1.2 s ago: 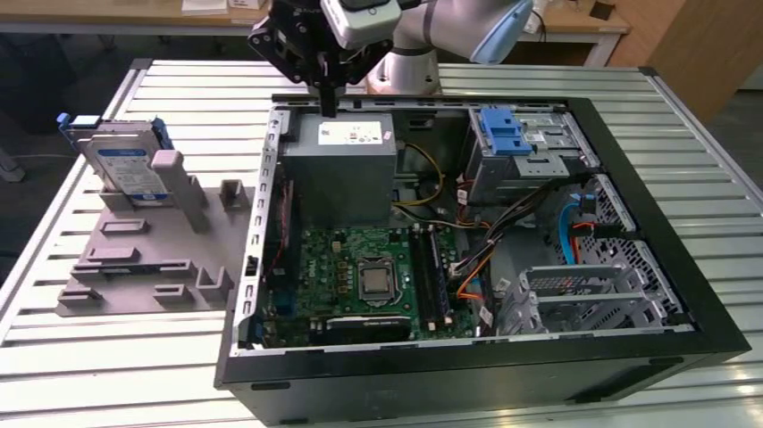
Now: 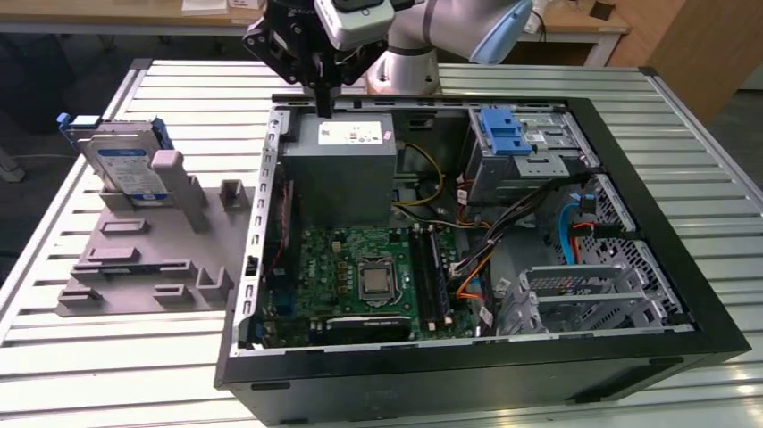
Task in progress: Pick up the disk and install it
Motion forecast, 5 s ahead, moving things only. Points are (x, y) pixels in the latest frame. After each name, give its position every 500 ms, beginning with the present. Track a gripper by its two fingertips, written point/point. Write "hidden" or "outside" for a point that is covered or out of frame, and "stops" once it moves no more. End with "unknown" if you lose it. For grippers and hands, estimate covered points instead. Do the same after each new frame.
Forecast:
gripper: (322, 118)/(329, 118) (320, 118)/(327, 118) (319, 118)/(326, 118) (317, 118)/(324, 118) (316, 118)/(323, 118) (314, 119)/(321, 119) (313, 119)/(320, 119) stops

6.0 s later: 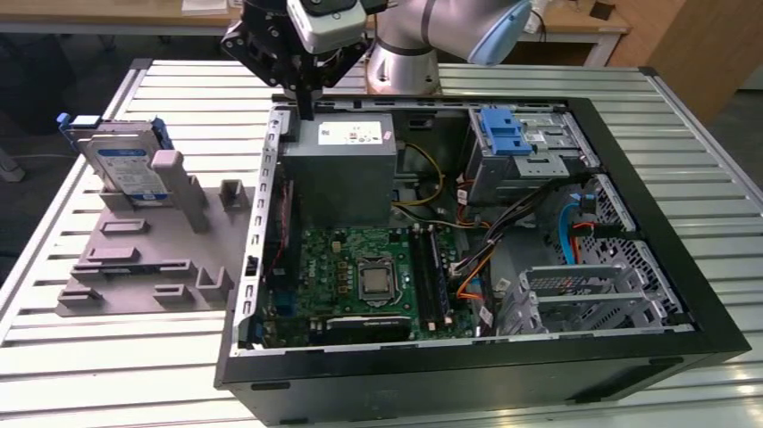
gripper: (304, 120)/(311, 120) (302, 120)/(309, 120) (301, 121)/(308, 121) (299, 121)/(306, 121) (297, 121)/(304, 121) (296, 121)/(303, 121) (294, 121)/(301, 121) (292, 121)/(299, 121) stops

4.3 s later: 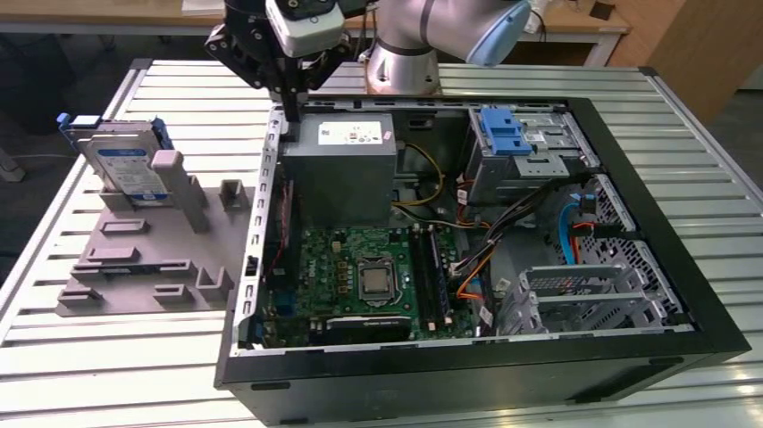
gripper: (290, 122)/(297, 121) (287, 122)/(295, 122) (285, 122)/(292, 122) (284, 122)/(291, 122) (283, 123)/(290, 123) (281, 124)/(288, 124) (280, 124)/(287, 124) (278, 124)/(285, 124) (276, 125)/(283, 125) (273, 125)/(280, 125) (270, 125)/(277, 125)

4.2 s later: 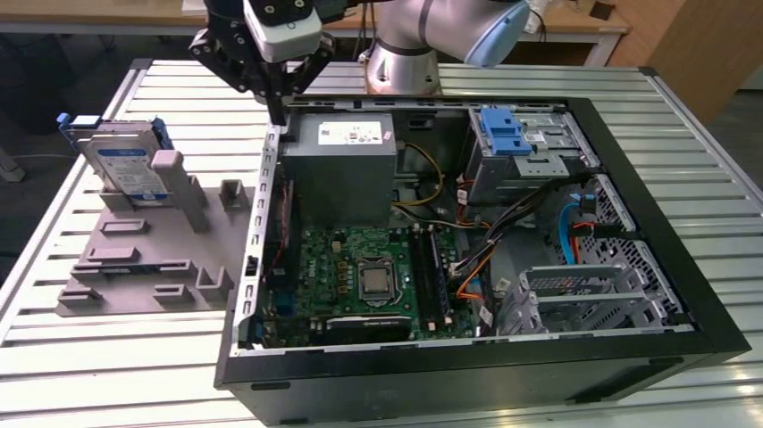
gripper: (275, 125)/(283, 125) (272, 125)/(279, 125) (268, 125)/(275, 125) (265, 125)/(272, 125) (261, 125)/(268, 125) (258, 125)/(265, 125) (254, 125)/(262, 125) (251, 126)/(258, 126) (247, 126)/(255, 126) (244, 126)/(251, 126) (240, 126)/(247, 126)

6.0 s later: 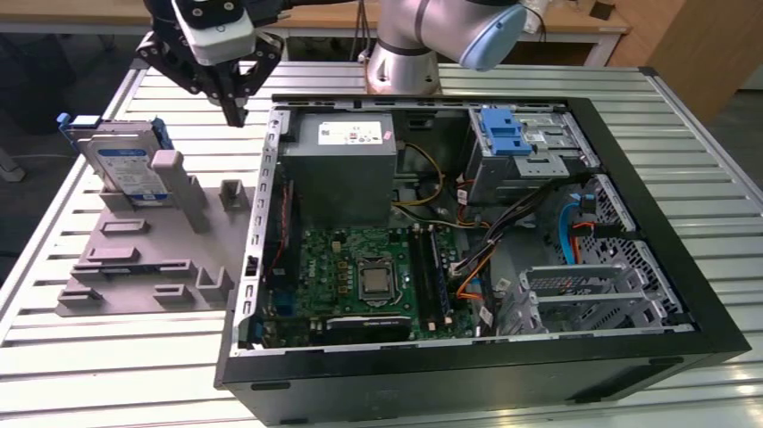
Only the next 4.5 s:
gripper: (232, 126)/(240, 126) (229, 126)/(236, 127) (225, 126)/(233, 127) (222, 127)/(229, 127) (219, 127)/(226, 128) (215, 127)/(223, 128) (212, 127)/(220, 128) (209, 128)/(218, 128) stops

